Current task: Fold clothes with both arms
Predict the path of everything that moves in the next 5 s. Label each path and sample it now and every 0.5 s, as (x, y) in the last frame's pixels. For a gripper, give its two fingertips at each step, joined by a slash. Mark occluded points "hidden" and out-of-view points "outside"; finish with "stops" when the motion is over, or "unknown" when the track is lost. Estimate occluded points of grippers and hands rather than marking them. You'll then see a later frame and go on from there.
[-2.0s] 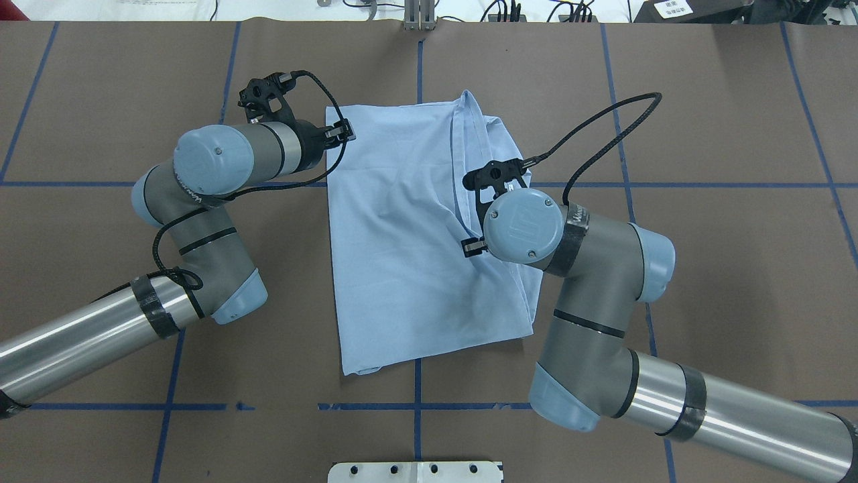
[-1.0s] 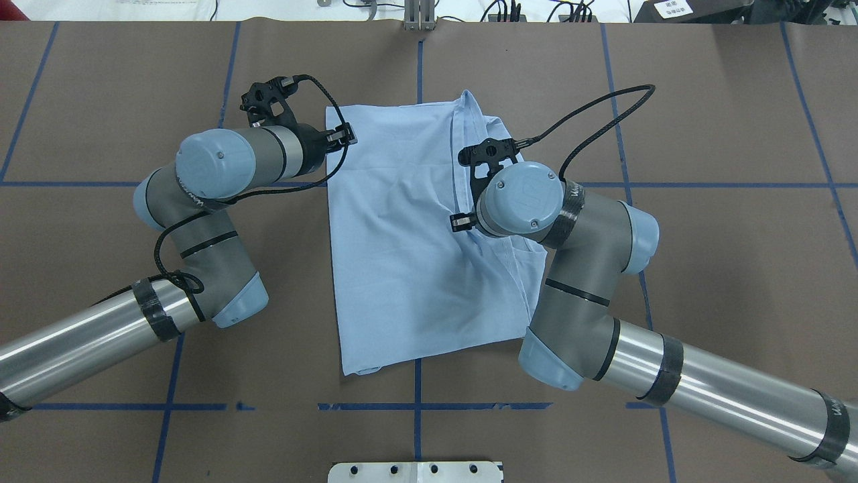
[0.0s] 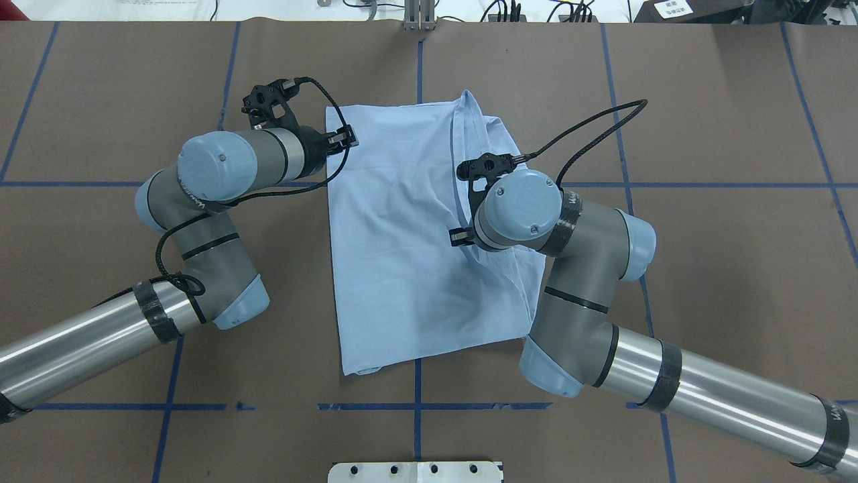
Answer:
robot's right gripper: (480, 238)/(480, 238) (491, 230)/(491, 230) (504, 237)/(504, 237) (500, 241)/(507, 240) (475, 242)/(513, 250) (476, 265)/(518, 286) (484, 295)/(526, 316) (486, 303)/(527, 323) (496, 309)/(528, 324) (499, 311)/(530, 327) (503, 314)/(534, 329)

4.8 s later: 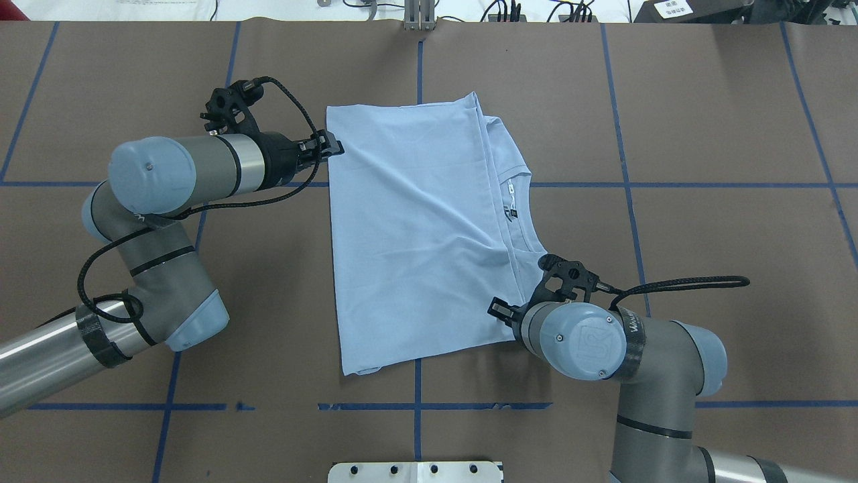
light blue T-shirt: (429, 232) (429, 232) (431, 235) (434, 242) (435, 247) (437, 252) (438, 254) (440, 256) (440, 257) (443, 268) (441, 282)
robot's left gripper: (327, 154)/(342, 146) (327, 155)/(343, 147) (328, 155)/(343, 147) (328, 155)/(343, 147) (323, 171)/(338, 161) (319, 283)/(337, 268) (335, 384)/(353, 368) (350, 401)/(369, 386) (354, 393)/(361, 387) (355, 387)/(356, 387) (363, 412)/(364, 411)
robot's right gripper: (502, 313)/(534, 328) (504, 315)/(534, 330) (523, 325)/(536, 331) (526, 334)/(527, 334) (525, 338)/(527, 338) (528, 349)/(530, 350) (532, 353)/(533, 354) (531, 354)/(533, 355) (531, 354)/(532, 355) (529, 359)/(530, 360) (537, 378)/(539, 379)

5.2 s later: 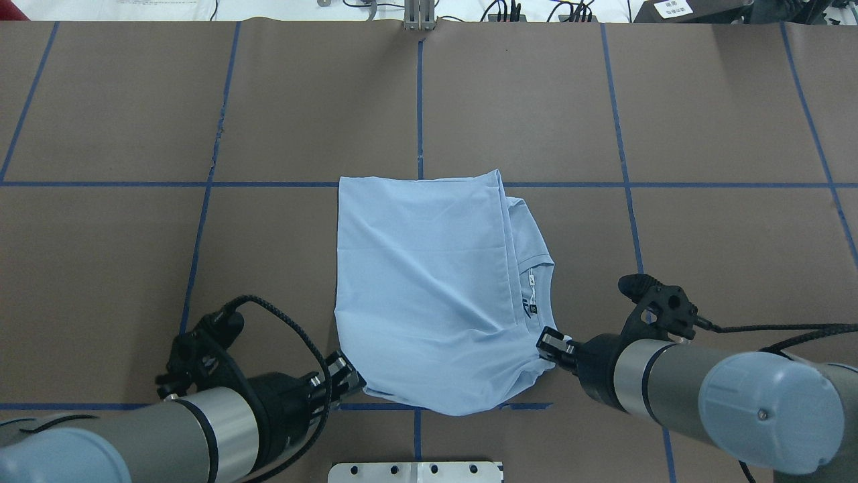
light blue T-shirt: (438, 288) (440, 258) (440, 251) (431, 228) stops
robot's left gripper: (361, 378)/(361, 377) (350, 270)/(351, 269) (342, 209)/(342, 208) (330, 138)/(332, 137) (284, 113)/(303, 107) (191, 129)/(210, 128) outside outside outside outside outside
robot's right gripper: (543, 351)/(545, 352) (523, 266)/(525, 267) (516, 211)/(517, 213) (502, 153)/(510, 157) (535, 102)/(573, 112) (639, 97)/(686, 104) (820, 80)/outside outside outside outside outside

